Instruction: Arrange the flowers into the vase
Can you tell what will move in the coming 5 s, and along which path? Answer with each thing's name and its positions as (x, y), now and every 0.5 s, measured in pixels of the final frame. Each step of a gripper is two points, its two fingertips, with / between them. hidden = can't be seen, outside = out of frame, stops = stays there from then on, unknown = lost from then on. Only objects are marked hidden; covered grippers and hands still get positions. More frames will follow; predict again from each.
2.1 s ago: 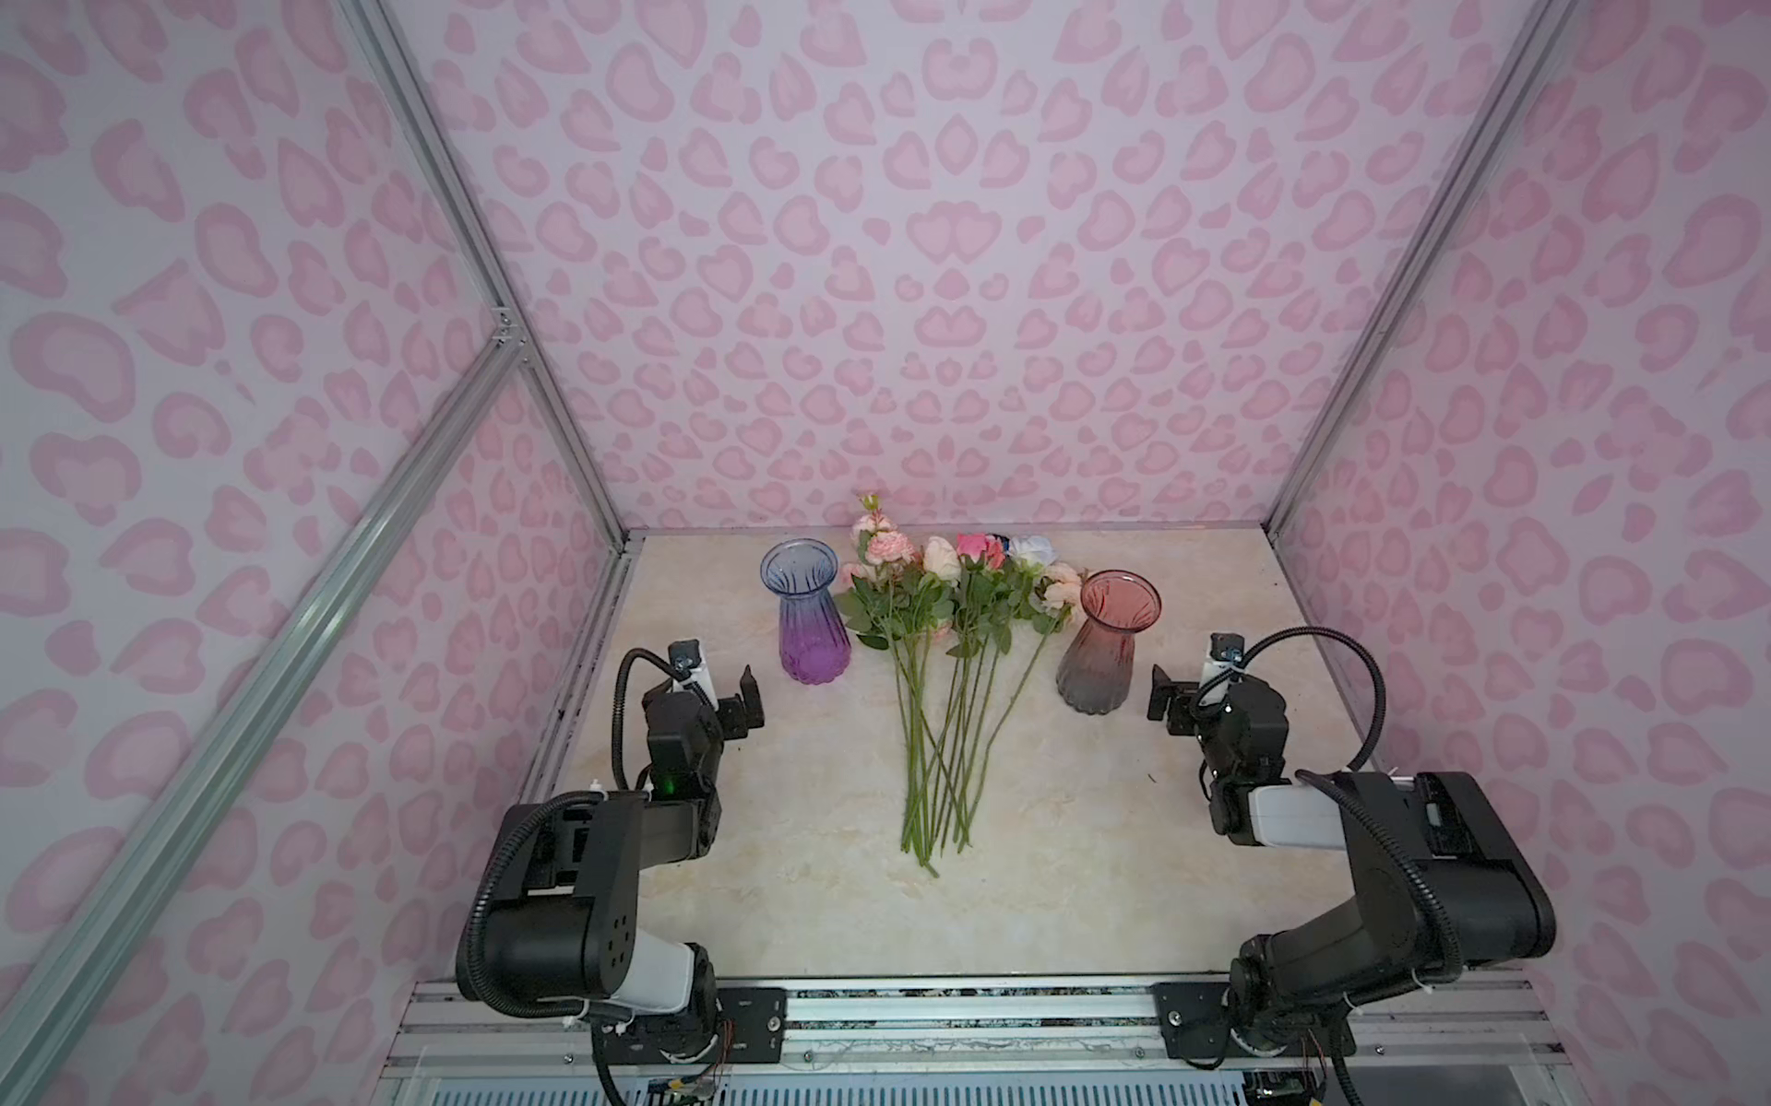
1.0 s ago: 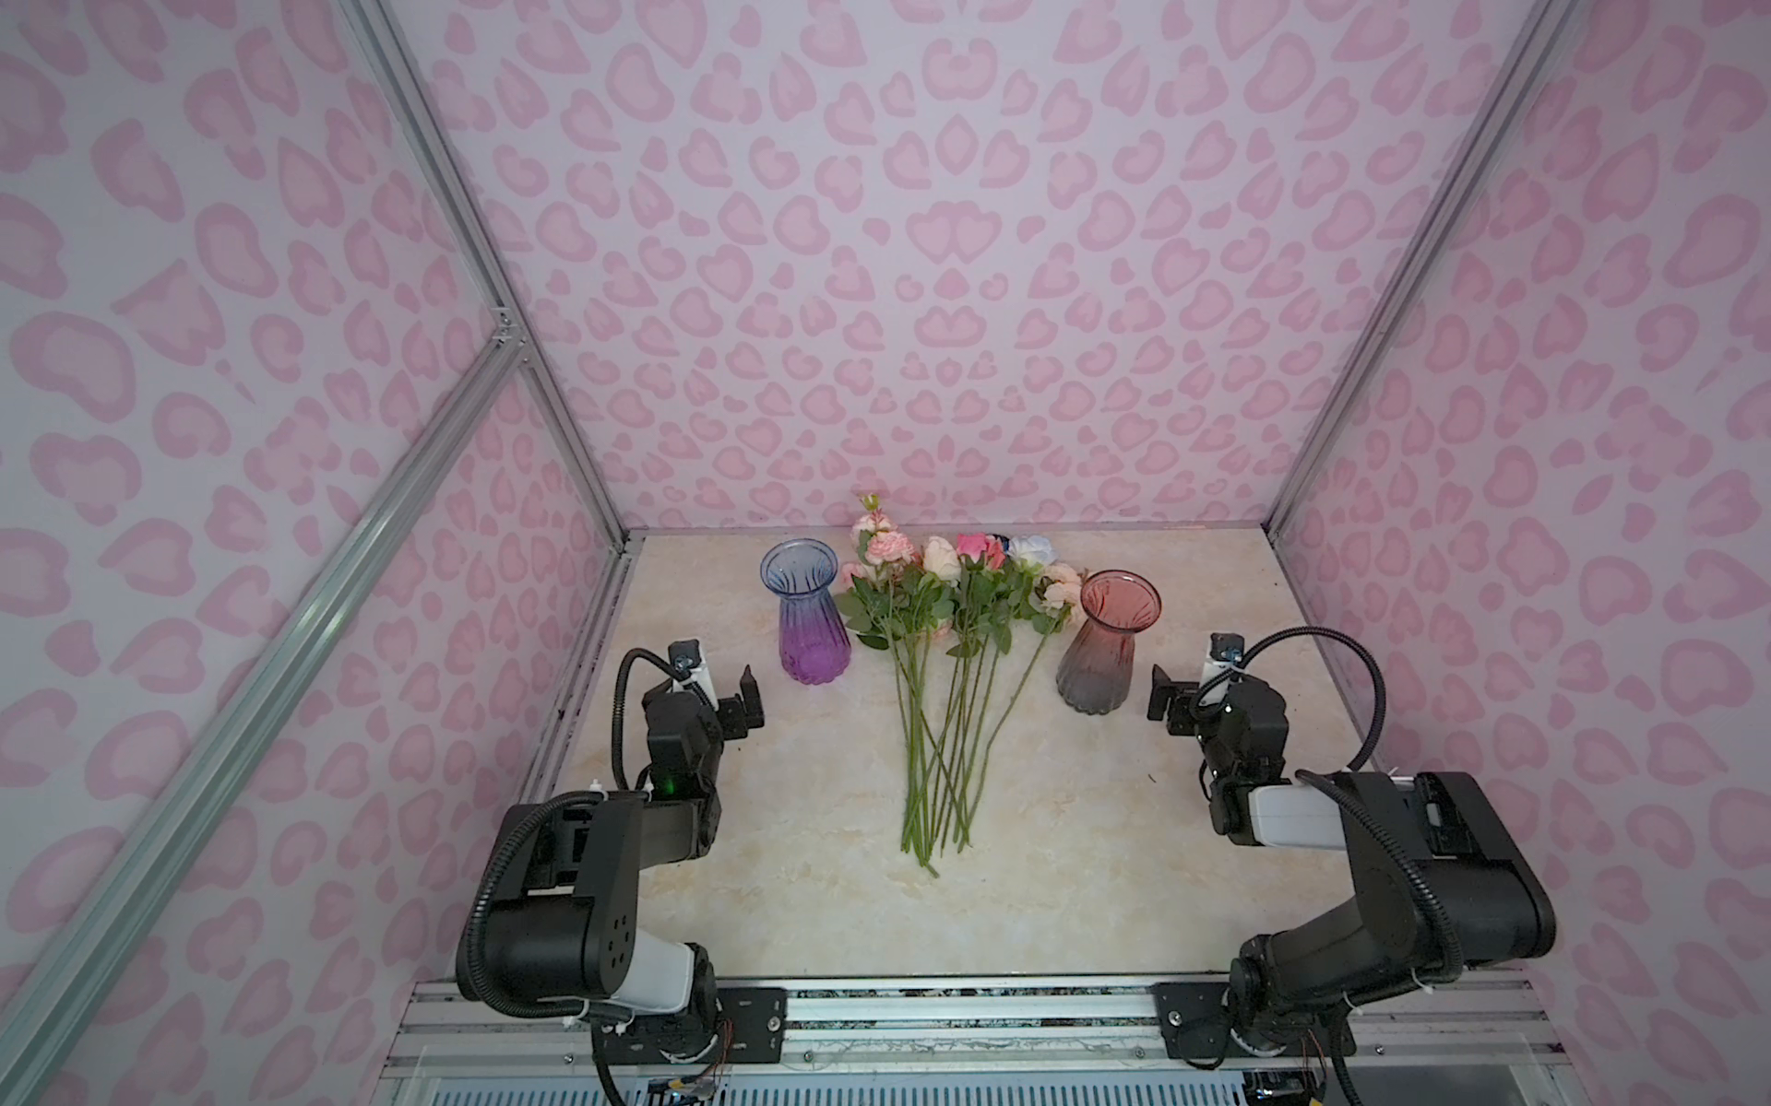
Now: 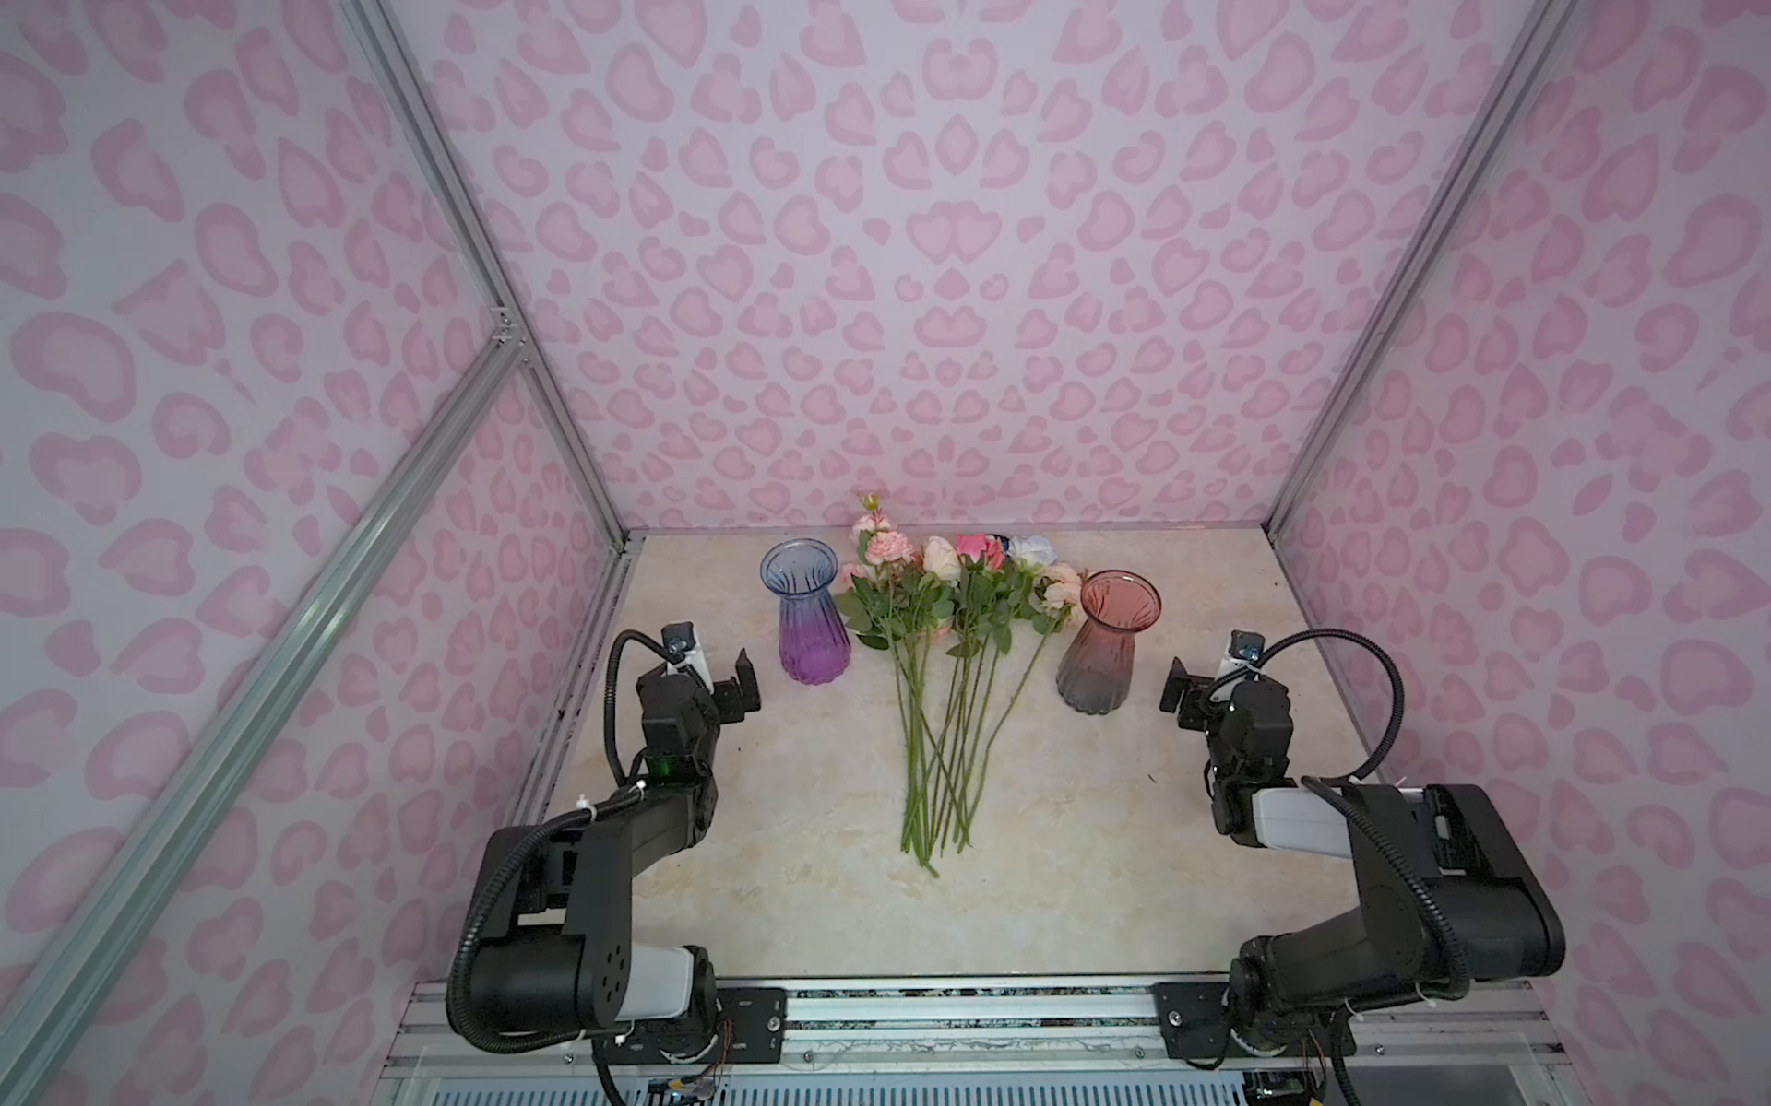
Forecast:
red ribbed glass vase: (1107, 641) (1107, 641) (1107, 641) (1107, 641) (1107, 641) (1106, 641) (1104, 641) (1106, 643) (1118, 649) (1121, 679) (1114, 686)
robot's left gripper: (675, 661)/(744, 653) (641, 620)/(717, 604) (648, 658)/(705, 624) (748, 705)/(782, 691) (805, 733)/(842, 725) (803, 739)/(841, 730) (804, 739)/(843, 731) (805, 735)/(844, 728) (814, 733)/(853, 727) (825, 729)/(864, 722) (829, 728)/(868, 722)
robot's right gripper: (1177, 662)/(1249, 673) (1273, 590)/(1350, 630) (1271, 561)/(1313, 589) (1155, 562)/(1196, 576) (1140, 590)/(1175, 601) (1124, 602)/(1146, 609) (1125, 616)/(1137, 620) (1127, 620)/(1134, 623) (1145, 632)/(1151, 635) (1150, 666)/(1155, 668) (1140, 668)/(1149, 672)

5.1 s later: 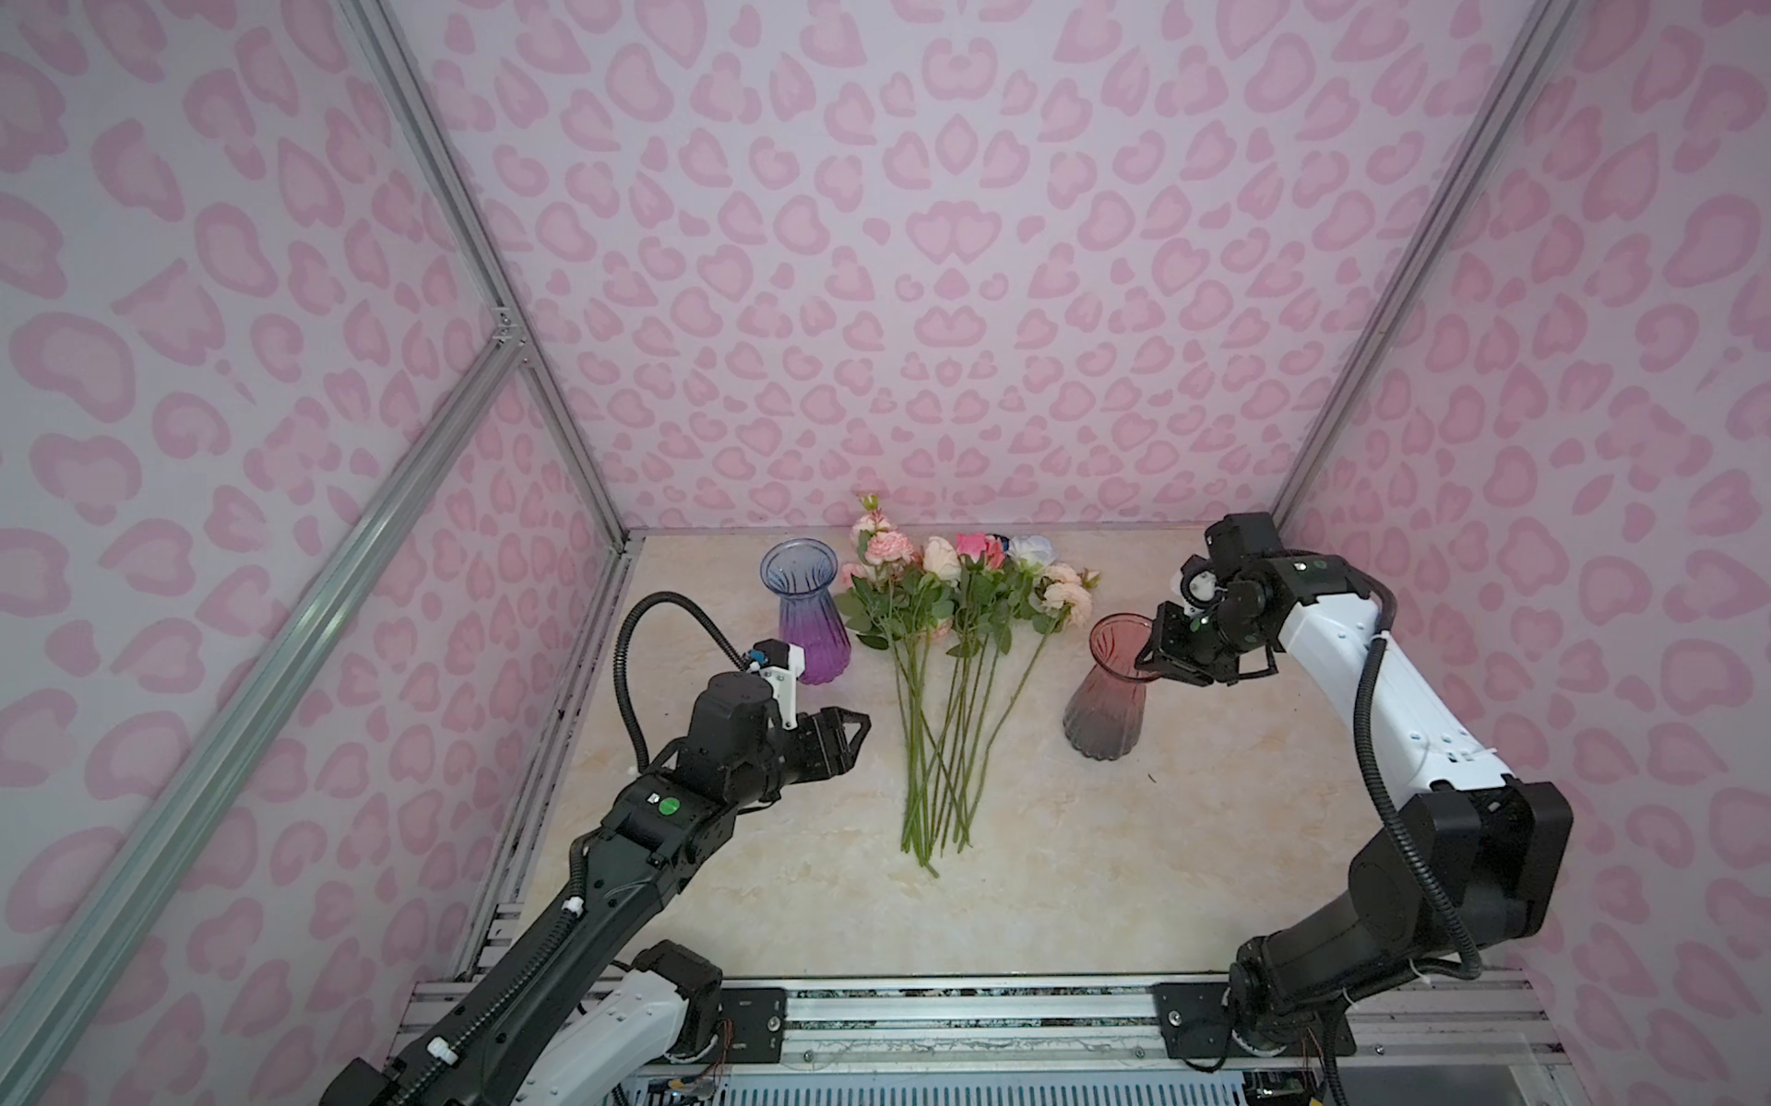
long pink flower spray with bud: (896, 653) (896, 653) (896, 653) (896, 653) (896, 653) (896, 653) (890, 642) (885, 625) (903, 568) (953, 456) (1126, 316)
robot's left gripper: (830, 728)/(869, 722) (829, 722)/(870, 718) (806, 730)/(847, 722) (800, 748)/(838, 737) (801, 757)/(840, 744) (804, 762)/(842, 749) (804, 761)/(842, 749) (802, 754)/(841, 742) (800, 750)/(839, 737) (799, 741)/(838, 730) (800, 728)/(839, 718)
robot's right gripper: (1136, 665)/(1153, 672) (1177, 622)/(1207, 633) (1070, 590)/(1084, 589) (951, 637)/(970, 636) (933, 672)/(950, 673) (894, 690)/(907, 690) (891, 690)/(899, 689) (886, 660)/(888, 660) (892, 626)/(894, 626) (916, 541)/(918, 541) (1085, 435)/(1087, 435)

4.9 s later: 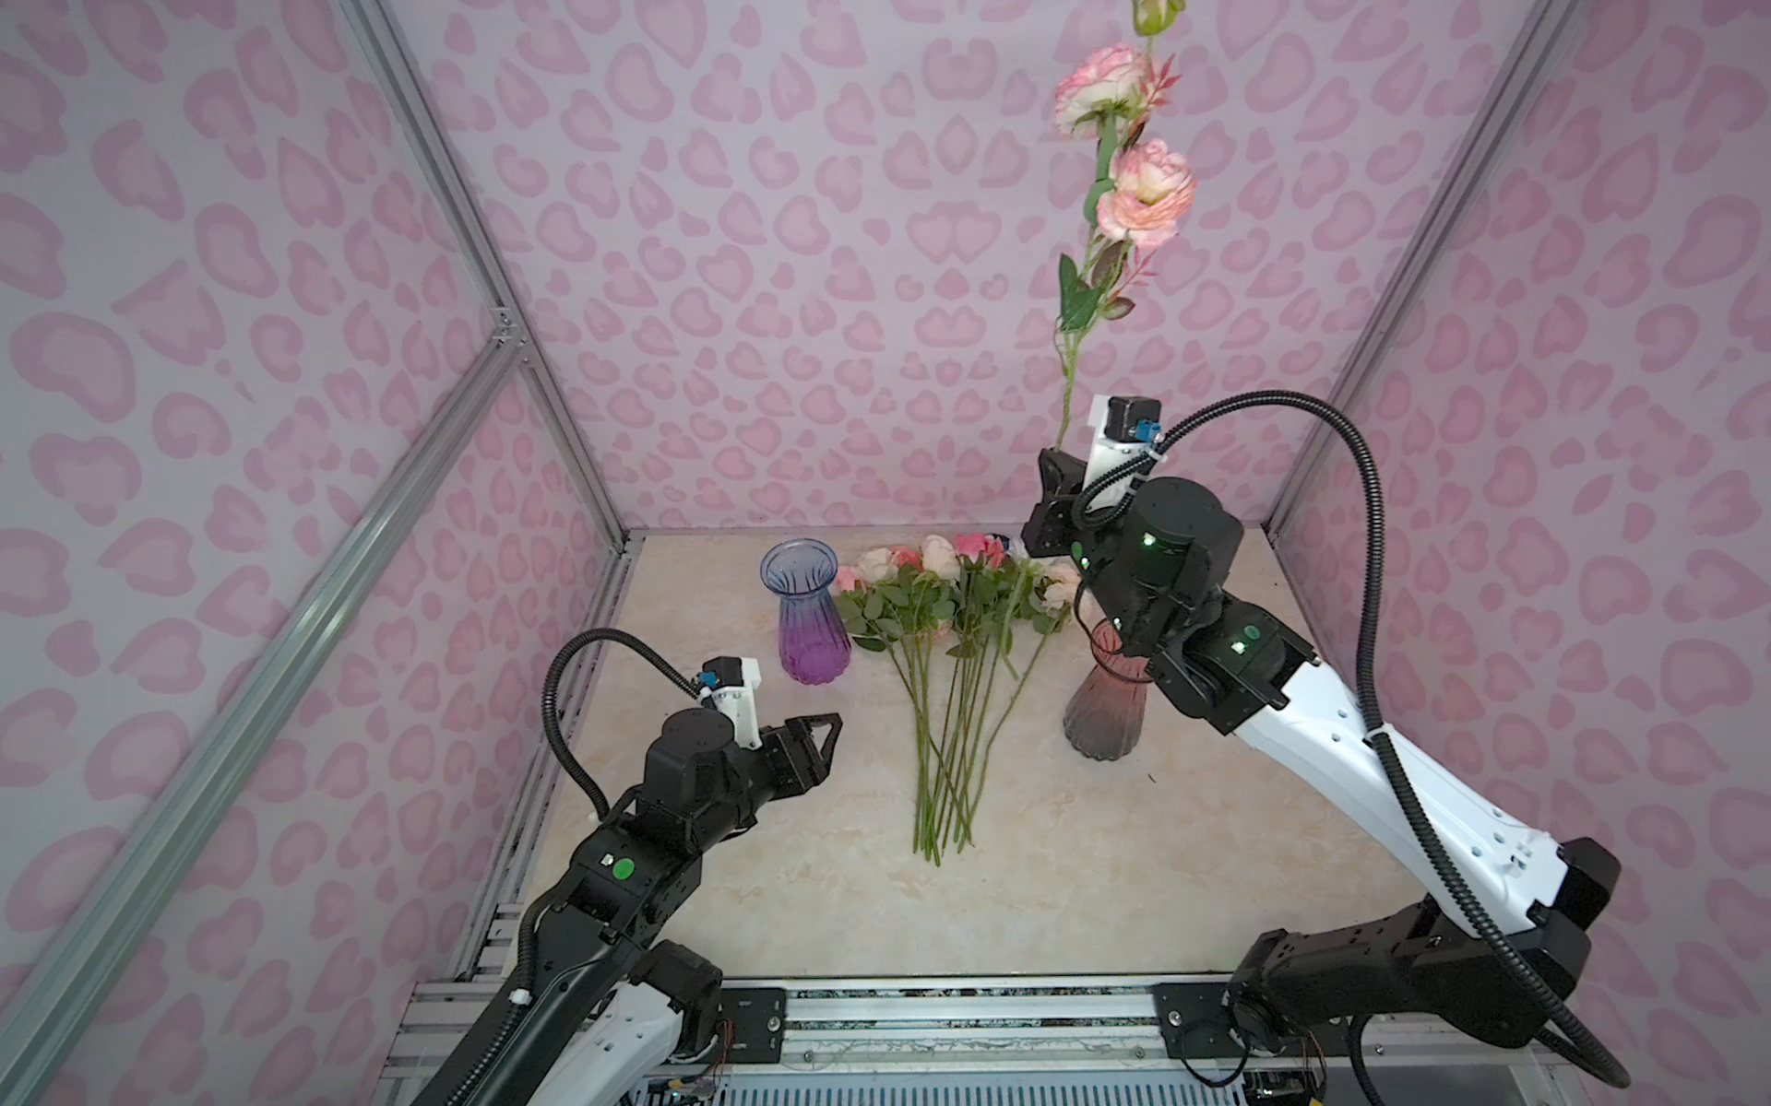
long pink flower spray with bud: (1088, 321) (1281, 299) (1284, 371) (1209, 492) (1212, 520) stops
robot's left gripper: (800, 730)/(839, 720) (812, 719)/(850, 710) (890, 698)/(935, 697) (899, 696)/(946, 695) (913, 691)/(958, 689) (915, 691)/(961, 690) (906, 683)/(951, 680) (917, 702)/(935, 702) (983, 702)/(1005, 709) (1020, 694)/(1040, 704) (1011, 709)/(1032, 721)
robot's right gripper: (1043, 455)/(1045, 455) (1212, 445)/(1214, 445) (1224, 493)/(1227, 493) (1165, 588)/(1167, 589) (1155, 610)/(1160, 611) (1159, 624)/(1183, 629) (1199, 630)/(1232, 638) (1181, 639)/(1193, 641) (1162, 651)/(1177, 652) (1183, 654)/(1200, 656) (1187, 657)/(1205, 659)

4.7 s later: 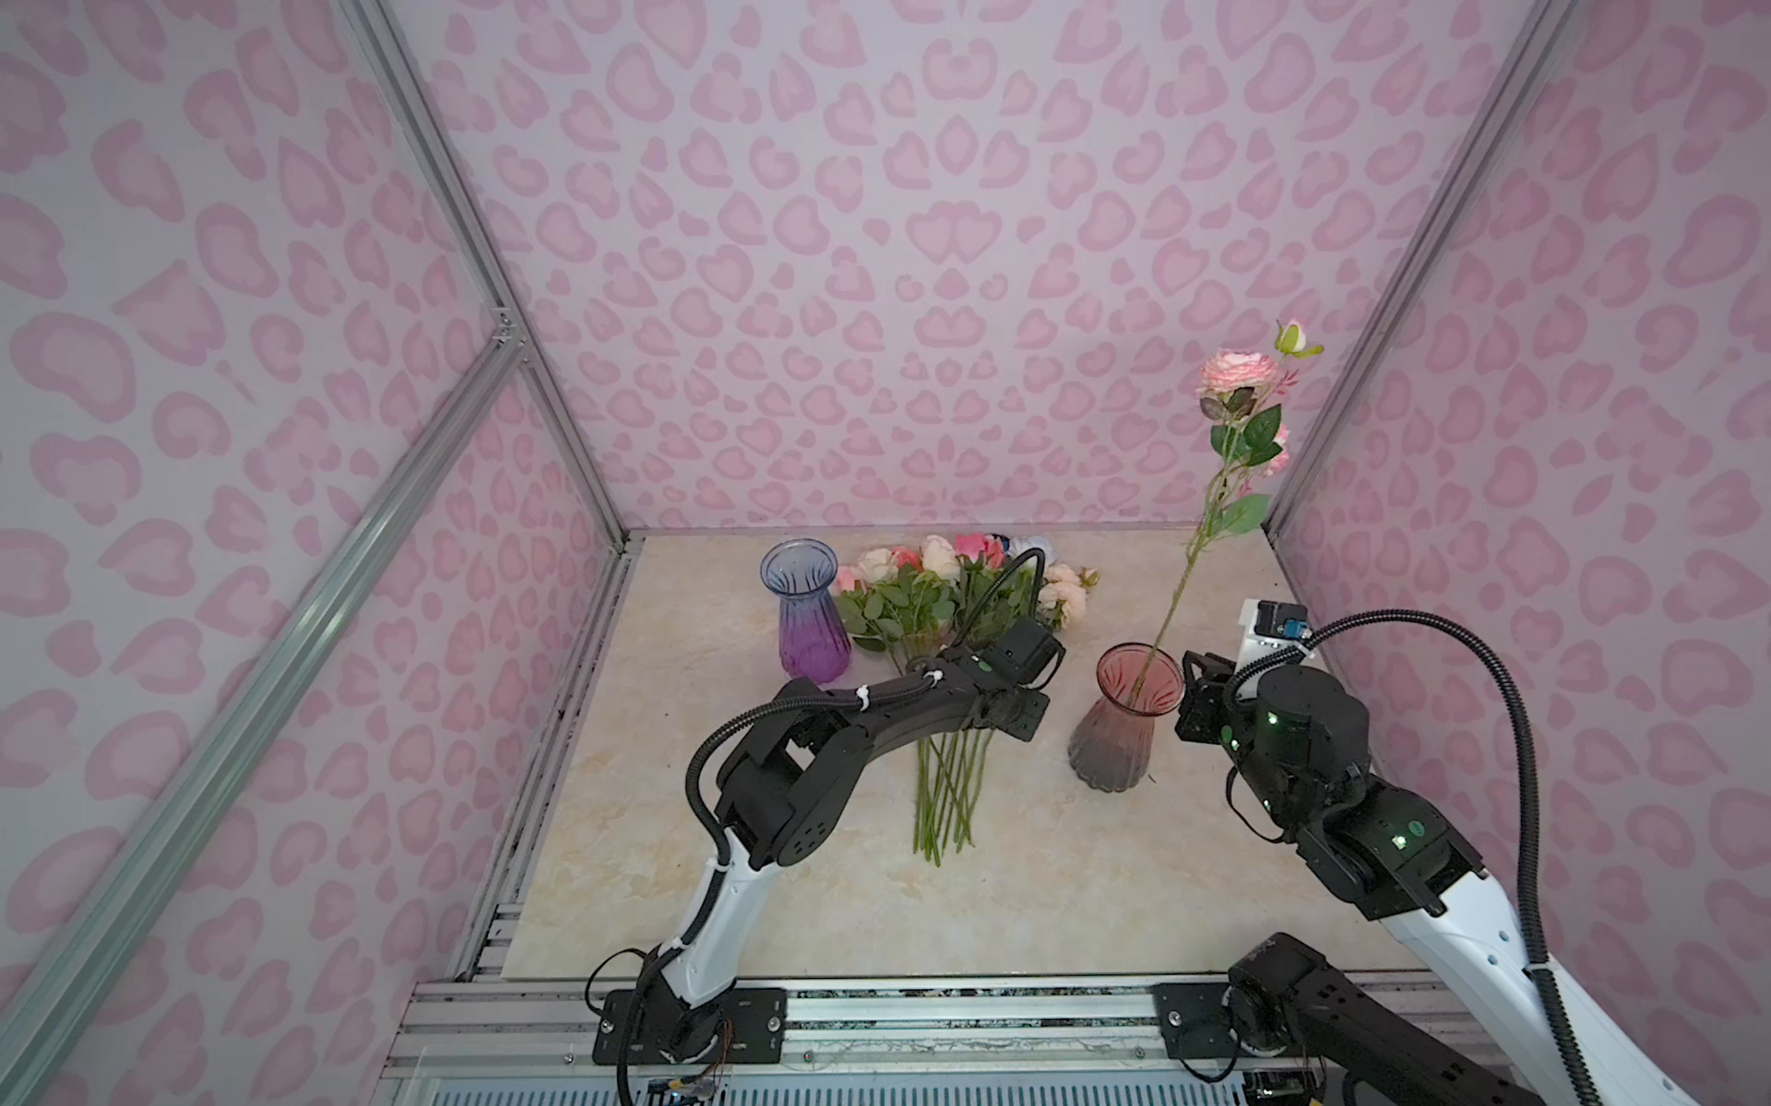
peach flower spray with bud: (1027, 675) (1029, 675) (1035, 677) (1033, 671) (1025, 645) (995, 577) (989, 544) (1002, 540) (1031, 500) (1118, 434) (1190, 438)
robot's left gripper: (1012, 704)/(1030, 714) (1015, 697)/(1036, 709) (1018, 713)/(1023, 716) (1019, 719)/(1021, 720) (1013, 681)/(1017, 682) (990, 620)/(994, 622) (956, 639)/(960, 640) (968, 651)/(972, 653) (953, 636)/(989, 657) (899, 657)/(951, 683) (898, 677)/(950, 700)
robot's right gripper: (1186, 655)/(1204, 658) (1185, 657)/(1203, 659) (1190, 655)/(1208, 657) (1194, 652)/(1212, 654) (1197, 647)/(1216, 650) (1190, 629)/(1212, 632) (1068, 591)/(1106, 589) (980, 573)/(1001, 572) (975, 571)/(976, 571) (1113, 469)/(1115, 468) (1152, 503)/(1155, 503)

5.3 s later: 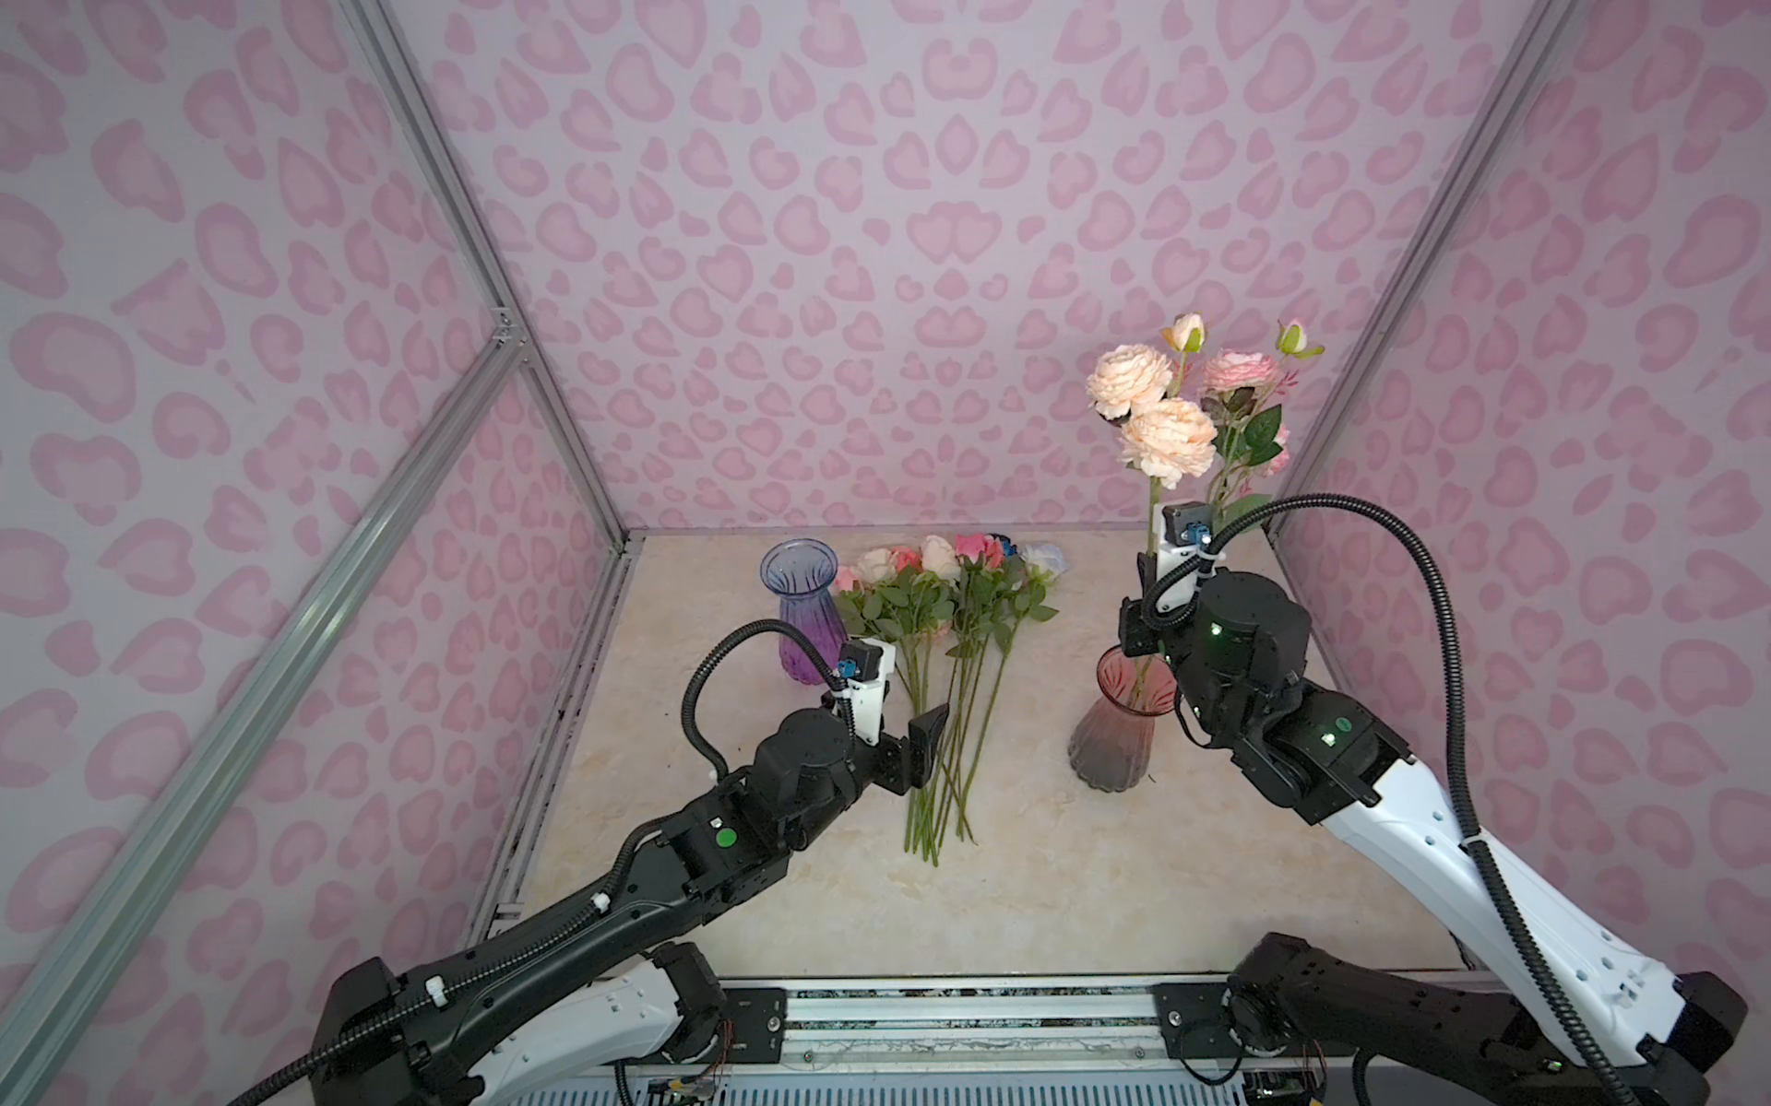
peach flower spray with bud: (1154, 506) (1124, 548) (1087, 569) (1071, 575) stops
pale blue rose: (1005, 672) (1005, 672) (1005, 672) (1005, 672) (1005, 672) (1007, 670) (1017, 658) (995, 623) (926, 576) (870, 540) (937, 530)
robot's left gripper: (891, 685)/(947, 708) (901, 688)/(957, 710) (926, 678)/(975, 696) (978, 687)/(1005, 698) (996, 690)/(1026, 703) (995, 704)/(1003, 708) (1001, 688)/(1004, 689) (997, 665)/(1000, 665) (919, 623)/(923, 623) (859, 636)/(863, 637) (902, 663)/(905, 666)
robot's right gripper: (1142, 558)/(1144, 558) (1134, 609)/(1150, 608) (1148, 607)/(1169, 606) (1167, 601)/(1186, 600) (1179, 616)/(1201, 615) (1183, 616)/(1205, 616) (1190, 617)/(1211, 617) (1194, 611)/(1216, 611) (1185, 607)/(1210, 606) (1065, 607)/(1110, 589) (920, 592)/(952, 570)

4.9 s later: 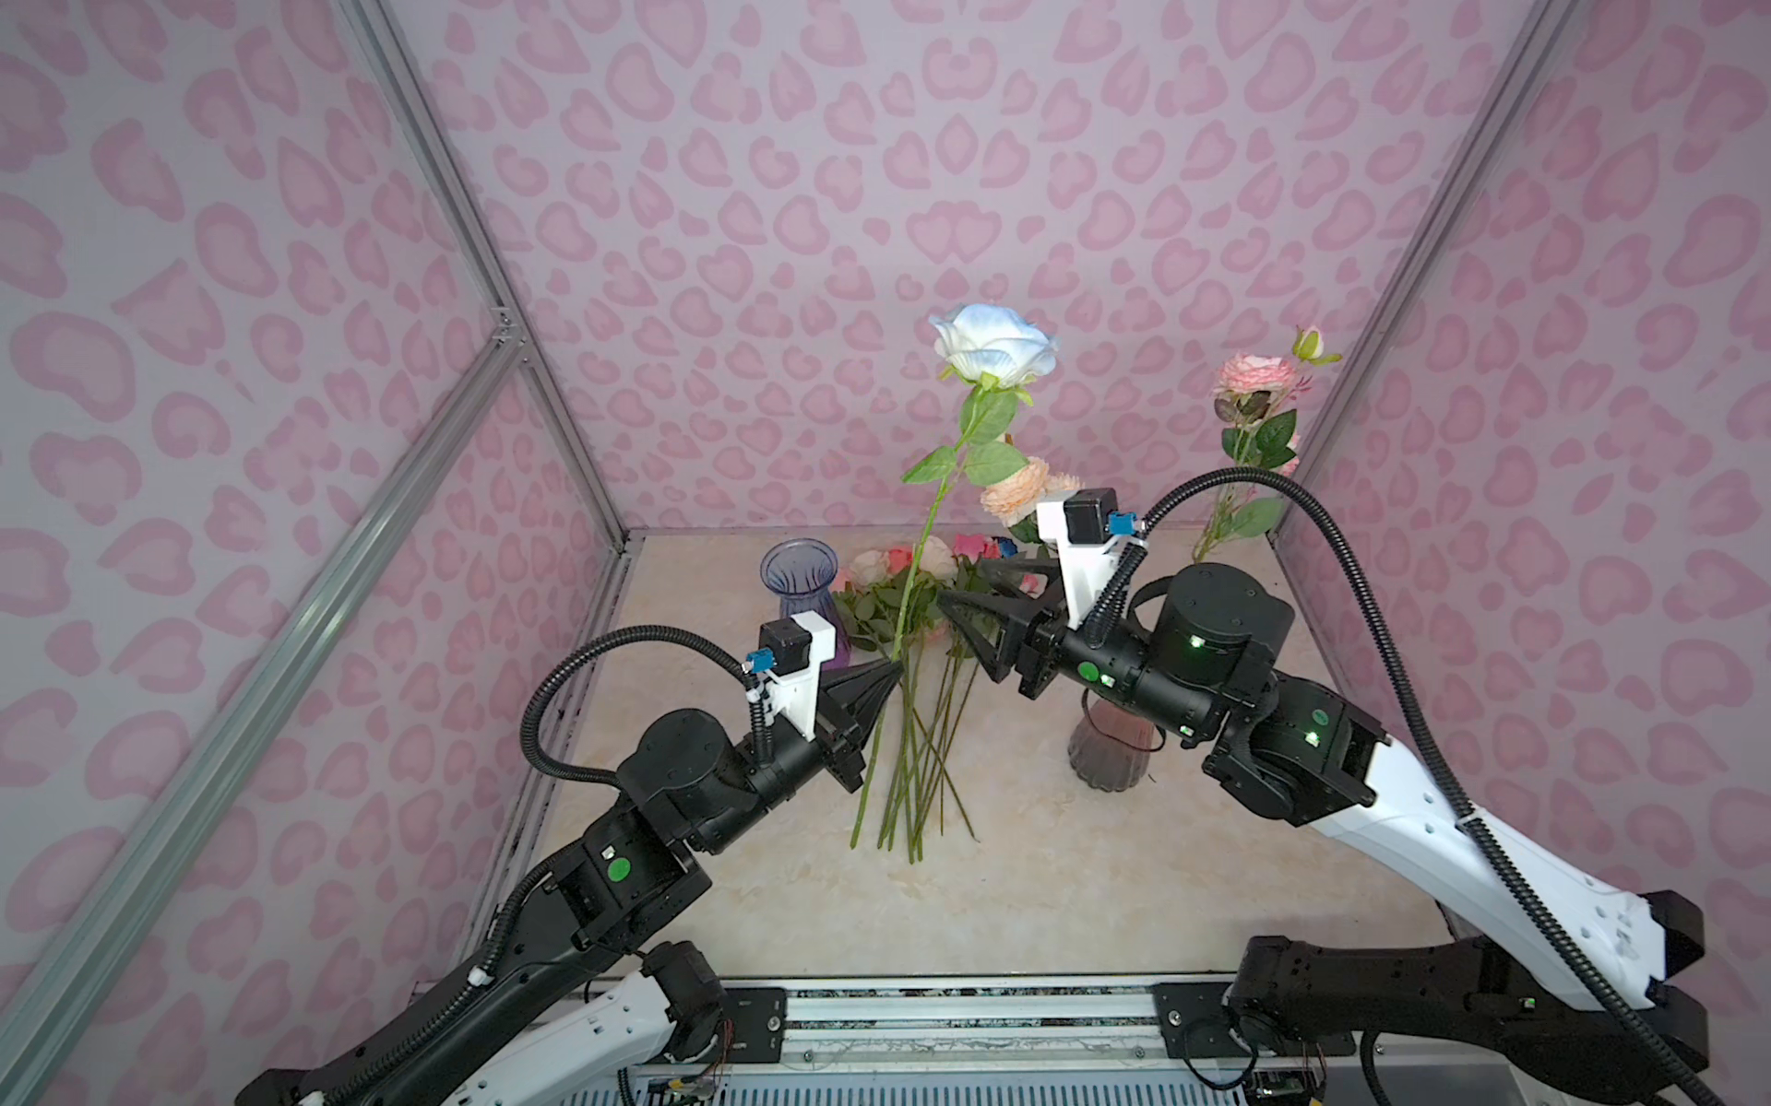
pale blue rose: (935, 534) (927, 517) (920, 507) (935, 508) (1013, 480) (1181, 430) (1164, 487) (1156, 542) (1161, 563) (1168, 571) (1172, 572)
robot's left gripper: (898, 663)/(901, 666) (906, 656)/(909, 659) (907, 644)/(910, 647) (908, 638)/(918, 645) (841, 639)/(895, 665) (814, 660)/(867, 672) (817, 662)/(870, 675) (832, 668)/(885, 679) (866, 678)/(917, 687) (876, 662)/(914, 663) (914, 666)/(934, 668)
robot's right gripper: (943, 594)/(981, 566) (901, 594)/(922, 578) (907, 603)/(928, 587) (896, 585)/(898, 583) (967, 560)/(969, 559) (1167, 505)/(1169, 504) (1153, 534)/(1155, 533) (1147, 596)/(1154, 595) (1152, 598)/(1176, 597) (1184, 588)/(1205, 588) (1150, 615)/(1161, 615)

